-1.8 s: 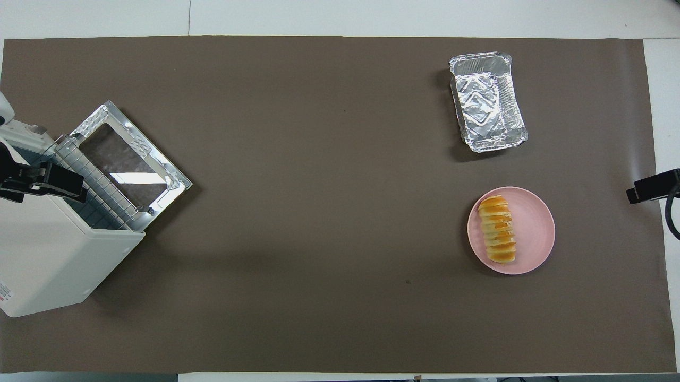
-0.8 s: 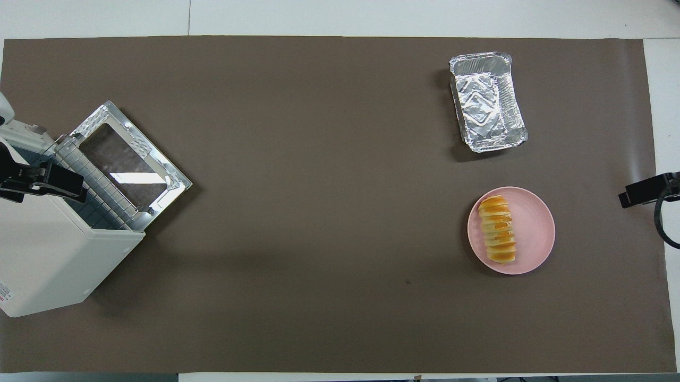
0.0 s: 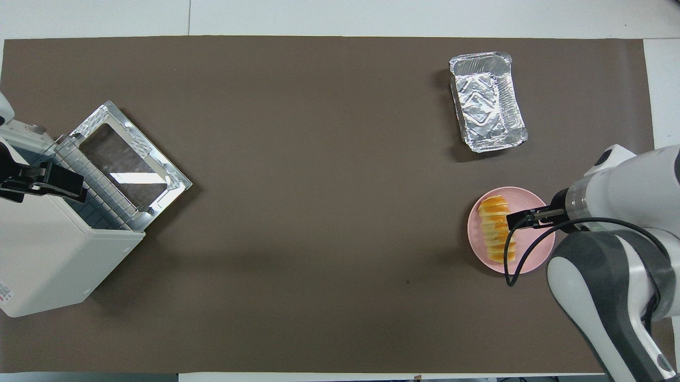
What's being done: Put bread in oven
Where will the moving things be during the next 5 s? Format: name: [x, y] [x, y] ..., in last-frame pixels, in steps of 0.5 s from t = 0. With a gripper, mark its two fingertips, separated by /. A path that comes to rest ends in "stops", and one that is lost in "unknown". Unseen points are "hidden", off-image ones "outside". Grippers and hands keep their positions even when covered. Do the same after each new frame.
golden ridged bread: [497, 229] [497, 229] [497, 229] [498, 228] [513, 202] [525, 171] [524, 130] [502, 106] [489, 102] [485, 98] [479, 98]
robot's right gripper: [559, 217]/[514, 223] [523, 221]/[484, 227] [515, 219]/[479, 226] [500, 220]/[490, 222] [506, 213]/[502, 214] [525, 161]/[520, 161] [527, 117]/[523, 118] [499, 100]/[495, 101] [494, 97]/[491, 98] [490, 89]/[486, 90] [506, 86]/[477, 93]

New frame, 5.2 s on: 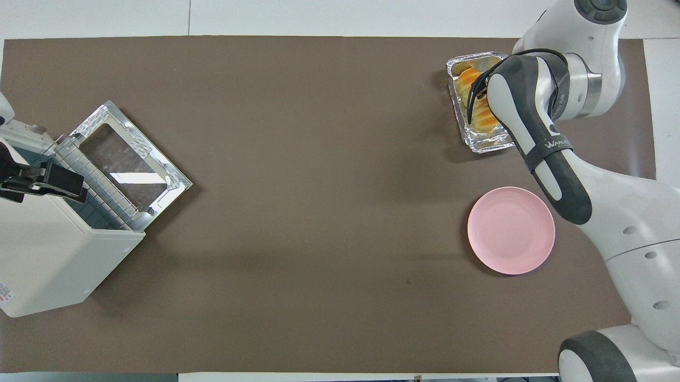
golden ridged bread: [476, 99] [476, 99] [476, 99] [478, 101] [476, 109] [414, 118] [342, 140] [317, 154] [316, 164] stops
aluminium foil tray: [487, 102] [487, 102] [487, 102] [487, 104] [480, 114] [414, 122] [342, 144] [316, 158] [317, 170] stops
robot's right gripper: [517, 85]/[480, 94] [536, 84]/[500, 95] [525, 90]/[501, 99] [508, 95]/[507, 96] [510, 103]/[510, 103] [441, 111]/[441, 111] [370, 138]/[369, 138] [345, 153]/[344, 153] [343, 164]/[341, 164] [363, 160]/[332, 159] [438, 131]/[396, 126]

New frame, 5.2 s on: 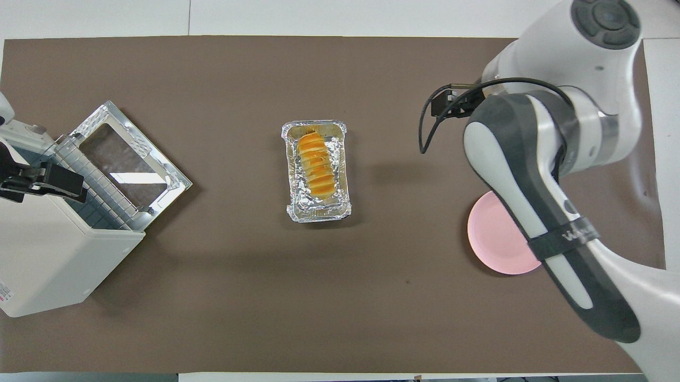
golden ridged bread: [316, 164] [316, 164] [316, 164] [316, 164] [316, 164] [316, 164] [316, 164] [317, 164] [309, 160] [230, 135] [148, 138]
aluminium foil tray: [317, 171] [317, 171] [317, 171] [317, 171] [317, 171] [317, 171] [317, 171] [317, 171] [308, 167] [227, 142] [142, 144]
robot's left gripper: [79, 195]/[19, 195] [79, 195]/[19, 195] [79, 195]/[19, 195] [97, 194]/[38, 192] [224, 168]/[169, 164] [348, 147]/[305, 147] [355, 161]/[328, 162] [356, 172]/[341, 173] [343, 175]/[343, 175] [274, 132]/[273, 132] [147, 118]/[146, 118]
robot's right gripper: [483, 121]/[439, 118] [568, 111]/[521, 112] [637, 136]/[587, 143] outside/[628, 171] outside/[641, 192] outside/[641, 192] outside/[641, 191] outside/[638, 188] stops

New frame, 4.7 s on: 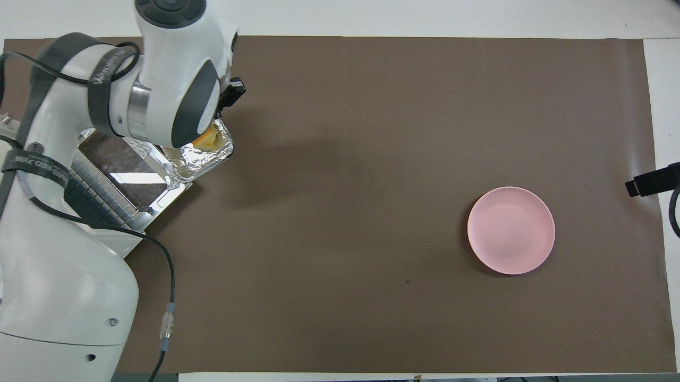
golden ridged bread: [188, 122] [122, 148] [84, 168] [72, 180] stops
aluminium foil tray: [183, 128] [116, 154] [78, 170] [68, 177] stops
robot's left gripper: [219, 114]/[219, 114] [125, 130]/[124, 130] [113, 158]/[112, 158] [99, 168]/[98, 169] [94, 171]/[91, 172] [102, 134]/[62, 153] [105, 107]/[47, 119] [62, 169]/outside [73, 195]/[10, 188] [81, 193]/[19, 186] [96, 193]/[37, 186]

